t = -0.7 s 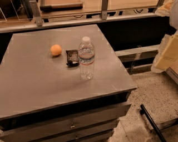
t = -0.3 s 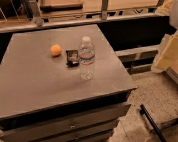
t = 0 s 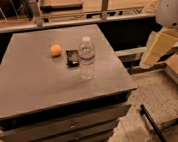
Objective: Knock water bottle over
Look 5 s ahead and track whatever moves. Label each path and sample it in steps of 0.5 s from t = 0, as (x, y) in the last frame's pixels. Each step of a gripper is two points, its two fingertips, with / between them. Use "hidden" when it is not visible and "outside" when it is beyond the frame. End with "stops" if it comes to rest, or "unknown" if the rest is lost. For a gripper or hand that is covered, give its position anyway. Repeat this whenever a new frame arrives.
robot gripper with yellow fingers: (143, 66)/(143, 11) (133, 62)/(131, 12) (123, 61)/(120, 16) (113, 62)/(112, 23) (102, 63)/(105, 27) (93, 65)/(97, 31) (90, 67)/(92, 34) (90, 68)/(88, 36) (92, 69)/(87, 39) (90, 67)/(86, 43) (82, 61)/(83, 44)

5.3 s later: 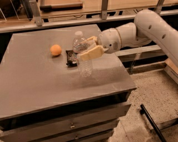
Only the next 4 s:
clear plastic water bottle: (83, 55) (80, 47) (79, 45) (74, 45) (71, 54) (74, 62) (75, 66) (75, 67) (76, 72)
robot gripper with yellow fingers: (78, 58)/(80, 44) (73, 52)/(74, 40) (72, 52)/(71, 39) (67, 53)/(67, 40) (66, 62)/(68, 50) (70, 71)/(71, 58) (71, 75)/(72, 62) (71, 76)/(71, 60) (73, 83)/(71, 55)

